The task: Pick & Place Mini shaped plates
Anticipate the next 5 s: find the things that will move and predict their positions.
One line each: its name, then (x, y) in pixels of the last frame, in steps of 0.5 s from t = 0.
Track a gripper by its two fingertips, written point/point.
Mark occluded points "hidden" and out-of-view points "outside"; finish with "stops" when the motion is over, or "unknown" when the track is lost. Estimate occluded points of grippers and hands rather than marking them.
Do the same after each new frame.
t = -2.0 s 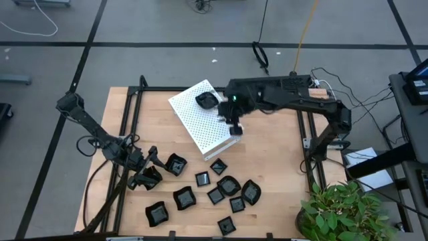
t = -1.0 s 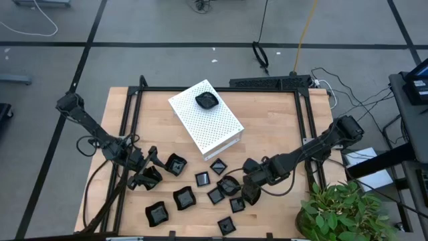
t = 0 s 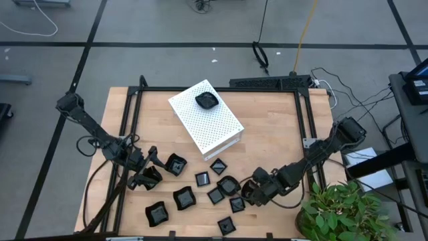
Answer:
rounded black plate: (251, 192) (255, 192) (248, 189) (238, 168) (227, 144) (216, 121) (206, 98) (206, 100) stops
robot's right gripper: (255, 193)/(259, 188) (257, 190)/(259, 188) (252, 184)/(252, 184) (244, 162)/(244, 162) (234, 110)/(234, 110) (217, 87)/(217, 87) (211, 87)/(211, 87) (211, 87)/(211, 87) (212, 91)/(212, 88) (211, 99)/(213, 95) (232, 128)/(233, 124)

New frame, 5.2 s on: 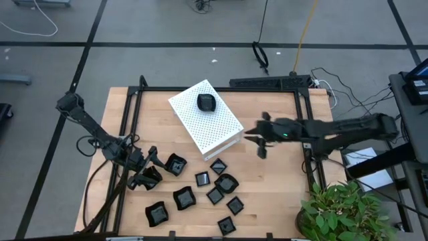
robot's left gripper: (166, 169)/(157, 183) (166, 169)/(157, 183) (166, 169)/(157, 183) (166, 169)/(157, 183) (166, 169)/(157, 183) (166, 168)/(157, 182) (168, 155)/(164, 171) (167, 146)/(165, 160) (191, 152)/(192, 169) (211, 168)/(214, 183) (221, 176)/(224, 190)
robot's right gripper: (244, 135)/(245, 131) (259, 139)/(260, 136) (259, 138)/(260, 135) (264, 136)/(265, 133) stops

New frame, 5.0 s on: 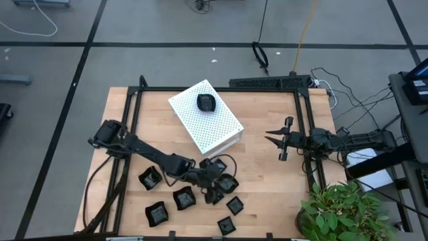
rounded black plate: (227, 183) (227, 183) (227, 183) (227, 183) (227, 183) (227, 184) (228, 185) (228, 187) (229, 189) (217, 151) (206, 112)
robot's left gripper: (221, 176)/(224, 190) (220, 175)/(224, 188) (221, 174)/(224, 186) (219, 171)/(223, 184) (218, 175)/(222, 188) (219, 178)/(221, 186) (218, 179)/(221, 186) (221, 180)/(222, 185) (223, 181)/(223, 182) (216, 163)/(216, 163) (199, 107)/(199, 107)

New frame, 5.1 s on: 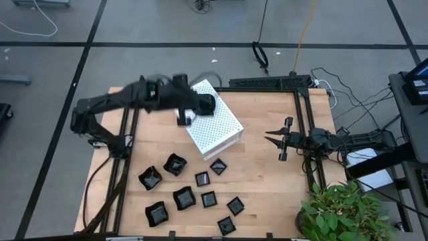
robot's left gripper: (197, 97)/(197, 97) (194, 84)/(194, 84) (201, 87)/(201, 87) (203, 90)/(203, 90) (202, 87)/(201, 89) (204, 90)/(204, 92) (191, 106)/(191, 106) (168, 152)/(168, 152) (168, 161)/(169, 163) (166, 154)/(171, 159) (169, 159)/(171, 161)

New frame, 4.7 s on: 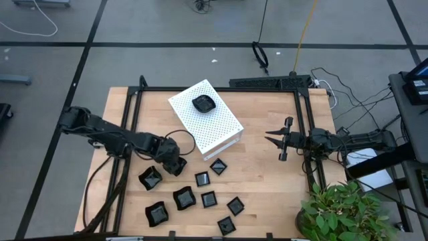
wavy-edged black plate: (175, 164) (173, 167) (173, 167) (181, 131) (187, 116) (189, 111) stops
robot's left gripper: (167, 158)/(171, 162) (170, 160)/(171, 160) (172, 158)/(173, 158) (181, 119)/(181, 119) (180, 99)/(180, 99) (187, 107)/(187, 107) (185, 103)/(187, 104) (177, 102)/(180, 106) (161, 130)/(165, 133) (151, 160)/(156, 163) (144, 170)/(149, 173)

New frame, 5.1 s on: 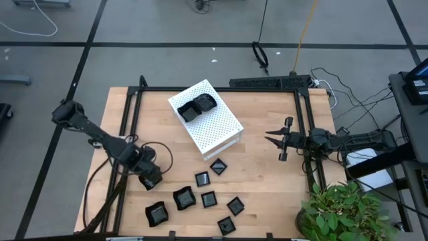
wavy-edged black plate: (150, 177) (150, 177) (154, 178) (159, 178) (176, 142) (188, 103) (188, 101) (186, 107) (185, 111) stops
robot's left gripper: (143, 170)/(148, 173) (144, 170)/(148, 173) (146, 172)/(150, 174) (152, 174)/(152, 174) (174, 137)/(175, 137) (182, 94)/(182, 94) (182, 98)/(182, 98) (183, 101)/(183, 101) (180, 105)/(181, 105) (178, 102)/(182, 105) (177, 133)/(179, 137)

